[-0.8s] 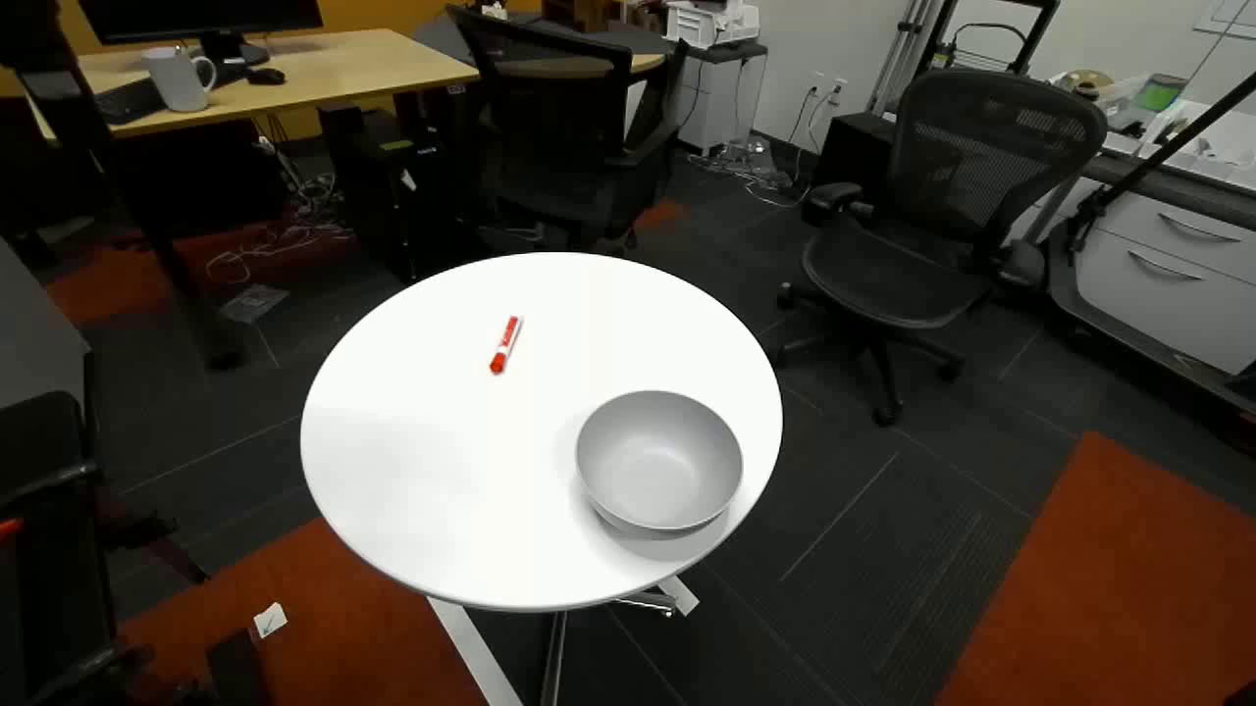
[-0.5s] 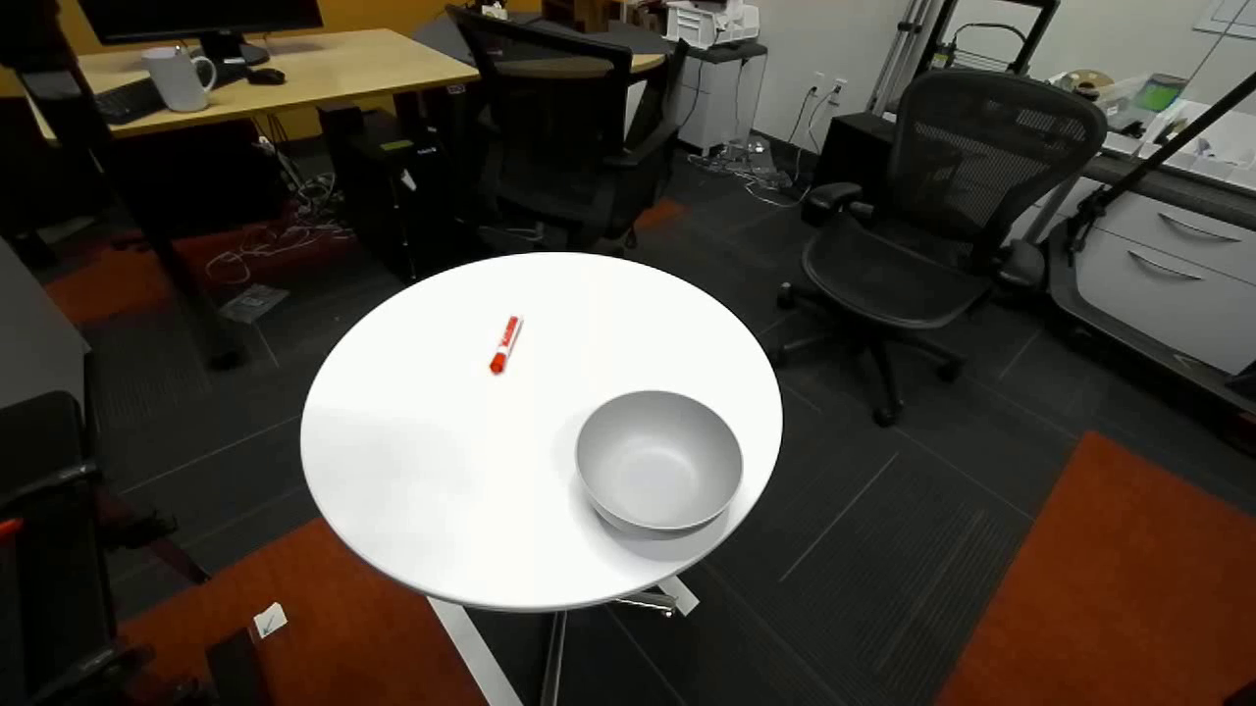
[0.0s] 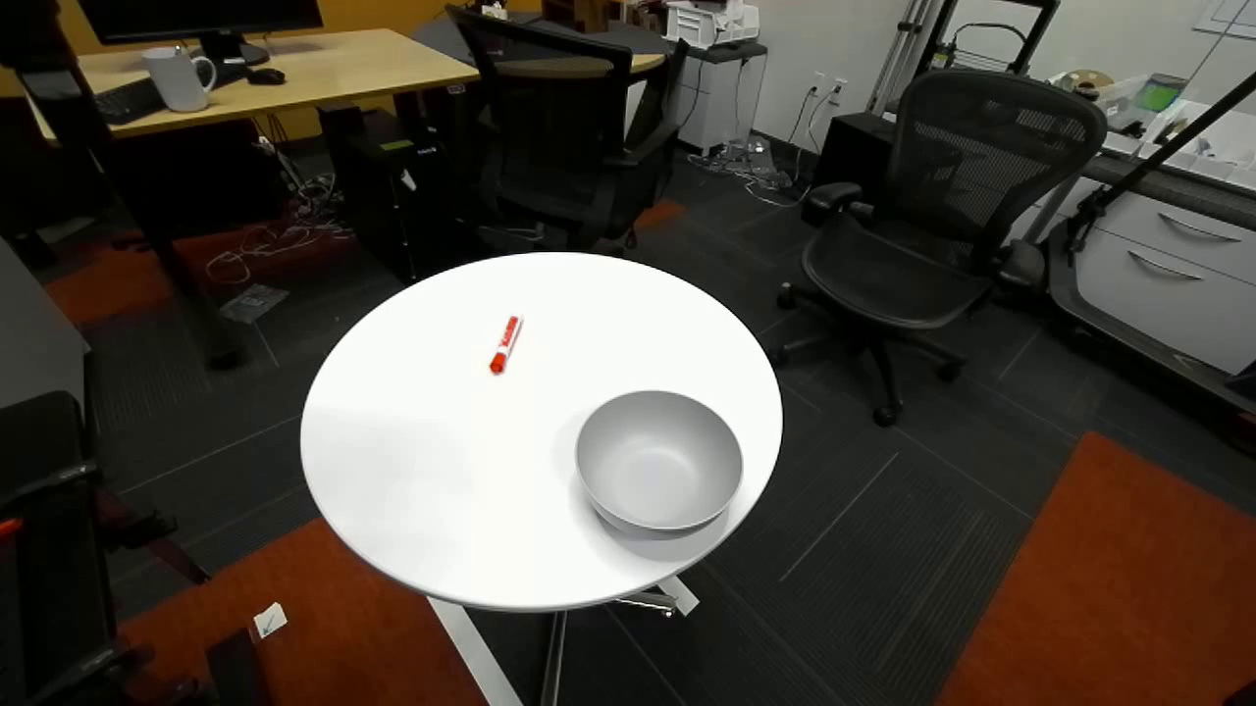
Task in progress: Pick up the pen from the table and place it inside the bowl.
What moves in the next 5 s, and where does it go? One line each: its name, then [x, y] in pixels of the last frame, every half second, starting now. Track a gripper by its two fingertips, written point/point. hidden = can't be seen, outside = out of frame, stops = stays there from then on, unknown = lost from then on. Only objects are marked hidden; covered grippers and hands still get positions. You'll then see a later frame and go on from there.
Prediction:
gripper: [102, 137]/[79, 96] [104, 138]/[81, 97] [259, 141]/[202, 114] [415, 168]/[339, 155] [489, 209]/[408, 200] [495, 220]/[415, 211] [510, 228]/[433, 224] [531, 269]/[461, 267] [548, 295]/[482, 290] [551, 316]/[488, 310] [548, 334]/[489, 327]

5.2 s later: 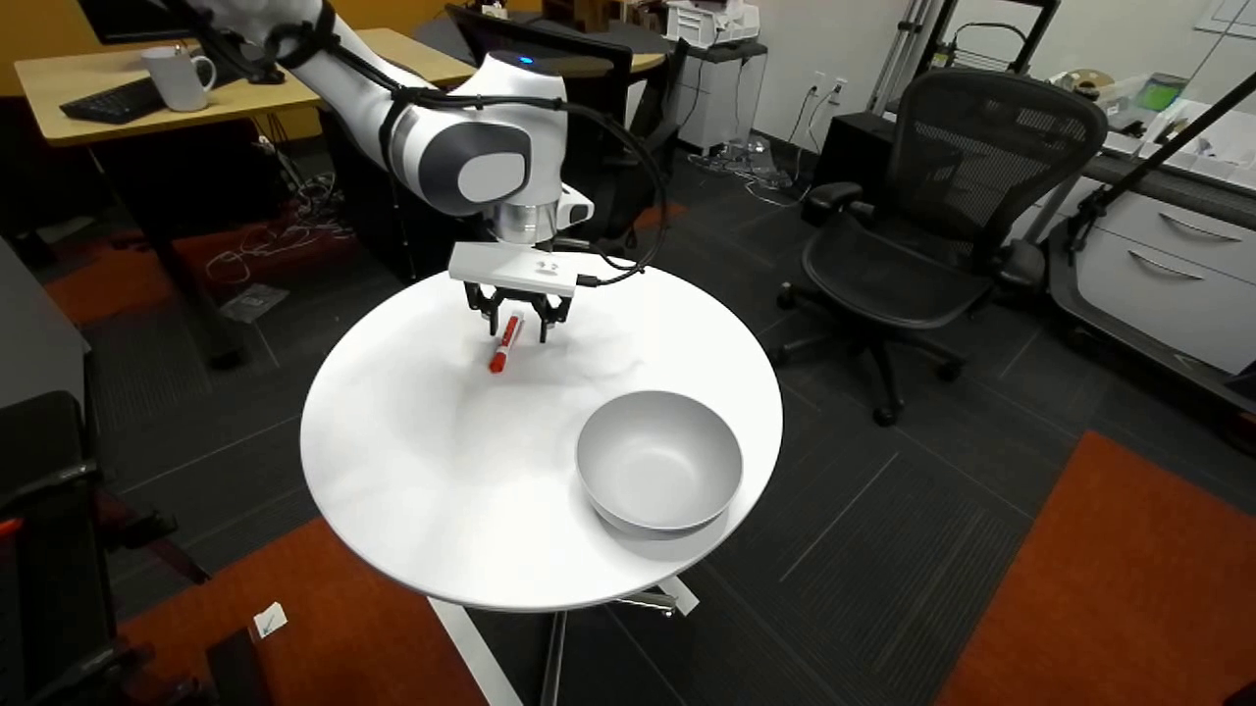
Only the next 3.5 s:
red and white marker pen: [506, 345] [525, 319] [544, 293] [580, 287] [628, 294] [682, 349] [669, 400] [671, 429]
gripper: [543, 337]/[496, 331] [528, 338]/[516, 336] [543, 308]/[529, 306] [595, 257]/[581, 254] [648, 291]/[632, 285] [704, 346]/[689, 337] [694, 396]/[682, 385] [697, 425]/[684, 412]

